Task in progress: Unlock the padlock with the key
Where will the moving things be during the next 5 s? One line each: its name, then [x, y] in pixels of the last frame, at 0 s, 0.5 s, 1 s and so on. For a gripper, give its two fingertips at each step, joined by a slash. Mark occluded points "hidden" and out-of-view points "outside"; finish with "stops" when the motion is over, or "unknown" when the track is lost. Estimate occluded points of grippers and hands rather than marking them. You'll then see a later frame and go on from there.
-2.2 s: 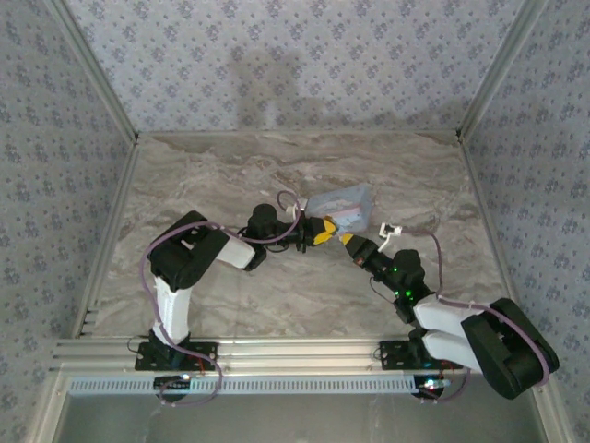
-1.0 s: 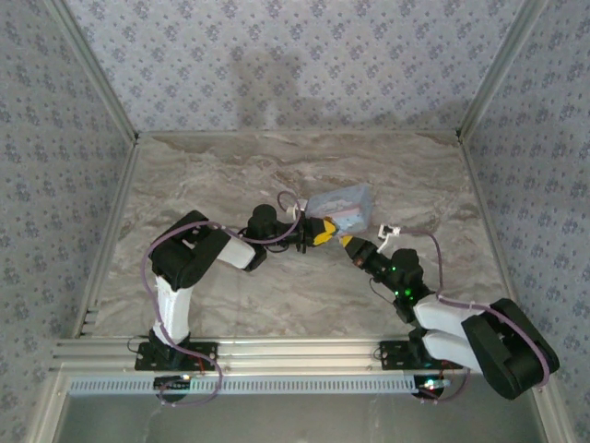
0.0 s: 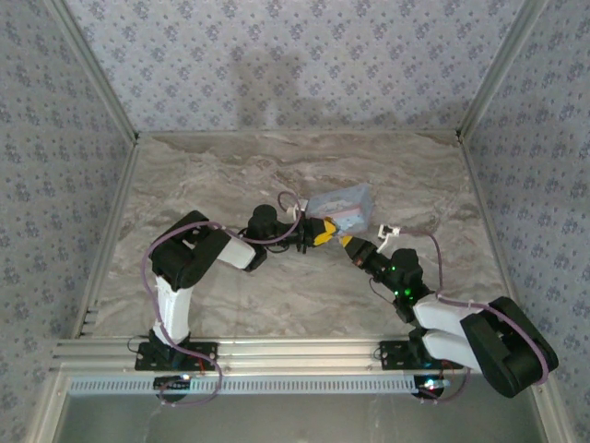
robot's right gripper: [344, 239]/[344, 239] [344, 239]/[344, 239] [344, 238]/[344, 238] [342, 238]/[343, 238] [347, 234]/[347, 234] [344, 235]/[344, 235] [345, 233]/[345, 233] [345, 232]/[345, 232] [344, 231]/[344, 231] [342, 228]/[343, 228] [339, 225]/[339, 225]

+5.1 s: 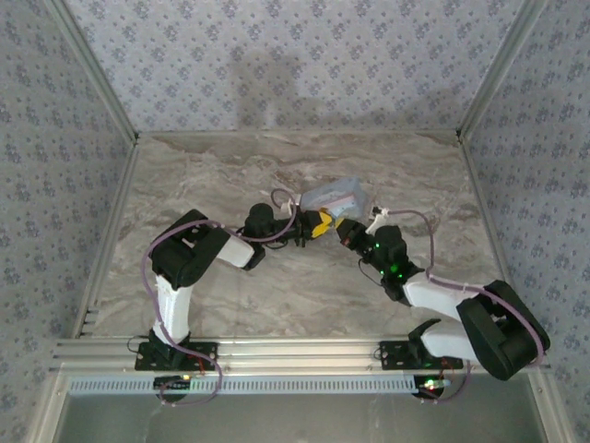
light blue cartoon tin box: [334, 209] [333, 211] [328, 220] [329, 223] [330, 223] [329, 224] [327, 226] [326, 227] [326, 227] [323, 227] [320, 228]
small blue padlock: [328, 217] [326, 227] [321, 240] [320, 241] [322, 239] [321, 239] [320, 238] [320, 239] [320, 239] [318, 240] [316, 242]
small metal key: [335, 226] [332, 235] [327, 249] [326, 250] [327, 247] [325, 247] [324, 247] [324, 247] [324, 247] [322, 248] [321, 250]
robot's left gripper: [331, 223]/[331, 221] [328, 234]/[328, 233] [321, 244]/[322, 243] [319, 246]/[320, 245] [323, 243]/[324, 242] [321, 243]/[322, 242] [320, 243]/[321, 242] stops
robot's right gripper: [337, 222]/[337, 222] [336, 230]/[341, 233] [330, 248]/[339, 248] [321, 254]/[334, 249] [320, 250]/[331, 245] [322, 250]/[325, 248] [319, 250]/[326, 247] [317, 255]/[327, 249] [323, 250]/[331, 245] [322, 248]/[323, 247] [318, 254]/[326, 250]

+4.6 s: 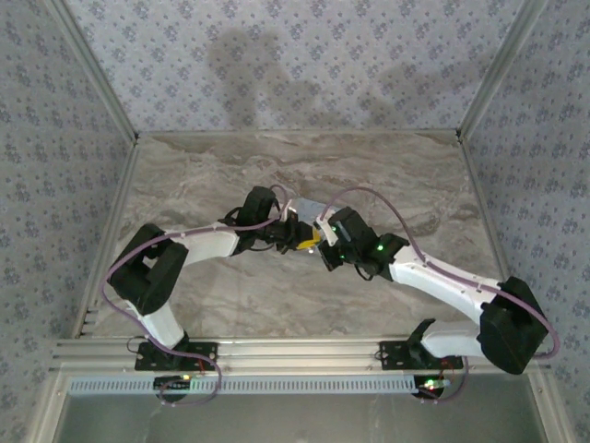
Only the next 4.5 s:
small blue padlock: [317, 240] [316, 243] [299, 253] [279, 257] [261, 259] [254, 264] stops
small metal key: [322, 248] [321, 251] [304, 260] [284, 264] [267, 265] [263, 270] stops
robot's left gripper: [317, 241]/[318, 239] [315, 245]/[316, 244] [300, 251]/[301, 250] [280, 259]/[281, 259] [258, 260]/[259, 259] [249, 266]/[257, 259] [220, 240]/[236, 230] [169, 215]/[203, 207] [157, 233]/[188, 224] [163, 219]/[194, 214]
robot's right gripper: [322, 248]/[323, 247] [320, 256]/[328, 251] [328, 254]/[337, 250] [328, 257]/[337, 253] [327, 257]/[336, 253] [328, 256]/[337, 252] [332, 241]/[363, 235] [397, 212]/[433, 219] [412, 219]/[445, 229] [404, 209]/[436, 215]

